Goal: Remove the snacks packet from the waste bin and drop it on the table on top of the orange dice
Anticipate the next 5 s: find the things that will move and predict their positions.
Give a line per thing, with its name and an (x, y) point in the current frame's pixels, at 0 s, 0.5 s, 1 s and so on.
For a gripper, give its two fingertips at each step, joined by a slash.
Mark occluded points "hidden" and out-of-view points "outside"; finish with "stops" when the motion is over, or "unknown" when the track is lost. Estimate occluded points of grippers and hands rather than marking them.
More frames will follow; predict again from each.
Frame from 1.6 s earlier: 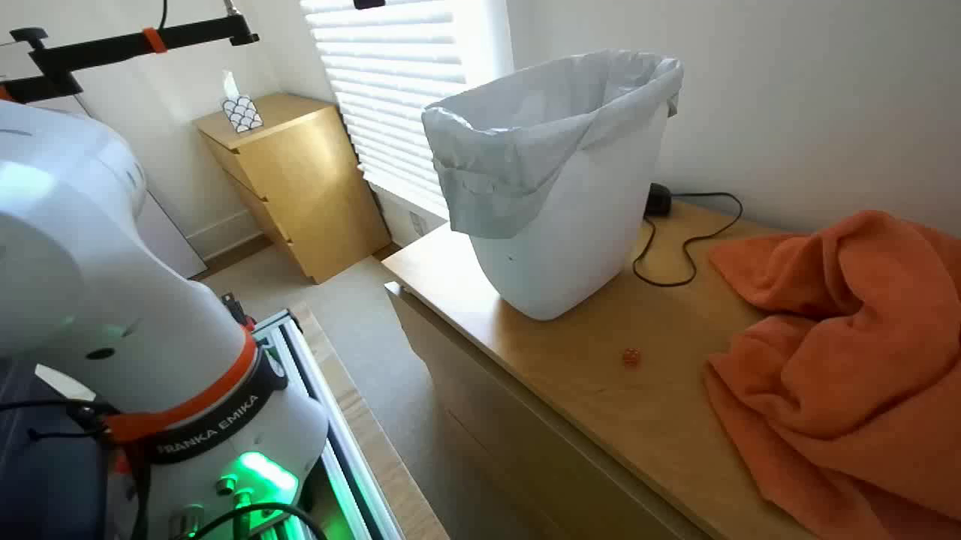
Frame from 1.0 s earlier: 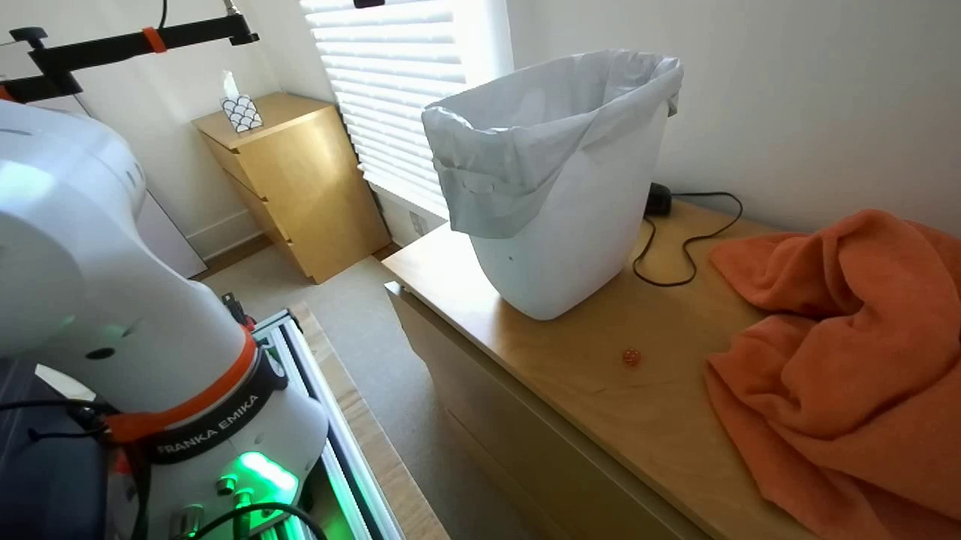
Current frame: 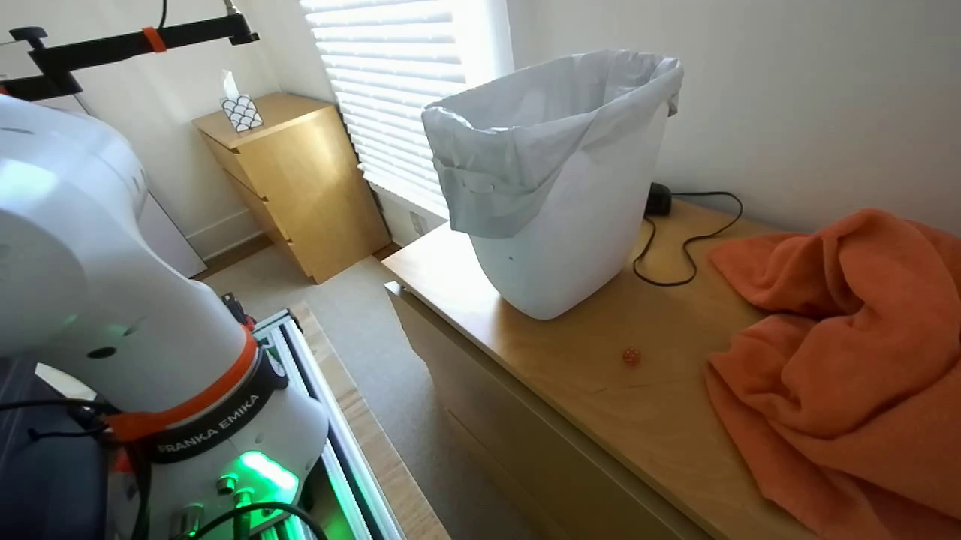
gripper: outside outside outside outside outside outside outside outside (565, 69)/(491, 60) (554, 107)/(485, 94) (559, 114)/(493, 102)

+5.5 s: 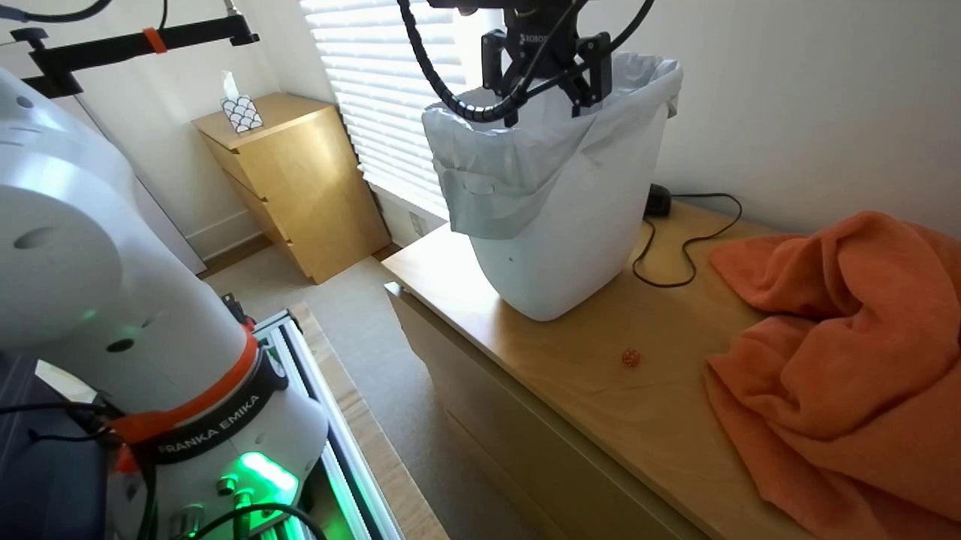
gripper: (576, 135)/(514, 126) (576, 149)/(515, 139) (576, 149)/(515, 139) (571, 159)/(511, 149) (585, 169)/(528, 161) (586, 179)/(530, 171) (581, 192)/(538, 185) (576, 186)/(564, 185) (575, 186)/(571, 186) (574, 183)/(574, 183) (579, 153)/(578, 153)

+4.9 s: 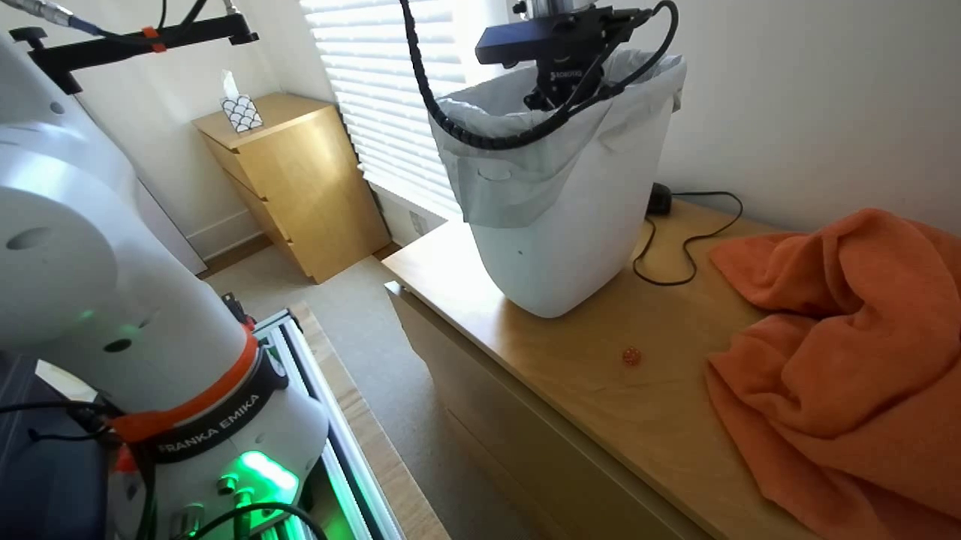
orange and green Cheetos packet: hidden hidden hidden hidden hidden hidden hidden hidden (565, 120) (567, 99) (572, 64)
gripper: (578, 157)/(578, 157) (575, 144)/(575, 144) (582, 174)/(550, 171) (598, 184)/(549, 179) (584, 191)/(567, 190) (578, 192)/(577, 192) (584, 174)/(583, 174) (583, 140)/(583, 140) (576, 96)/(575, 96) (573, 65)/(572, 65) (574, 37)/(573, 37)

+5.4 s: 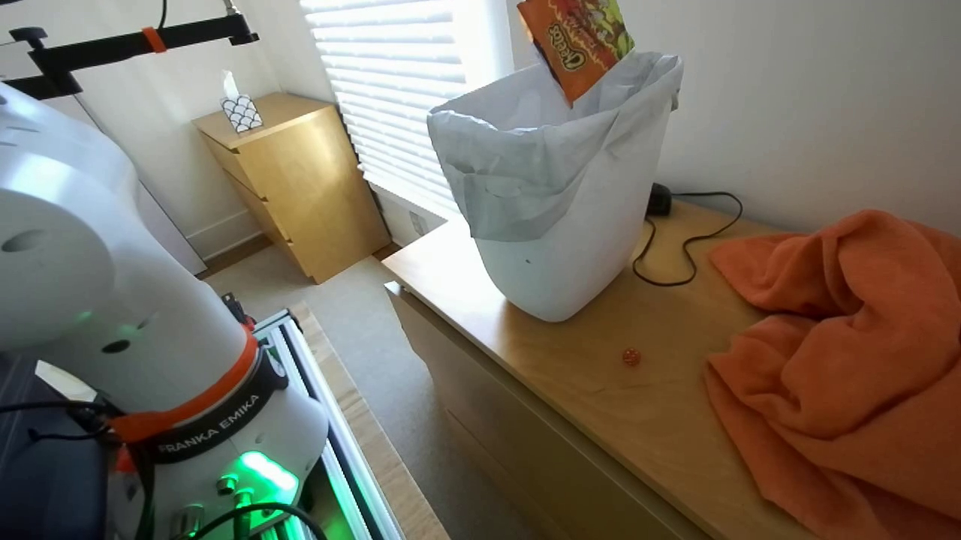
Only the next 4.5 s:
orange and green Cheetos packet: (575, 36) (607, 8) (631, 11) (635, 42) (656, 74) (675, 124) (668, 265) (658, 327) stops
gripper: outside outside outside outside outside (697, 17)/(694, 17) (747, 4)/(678, 23) outside outside outside

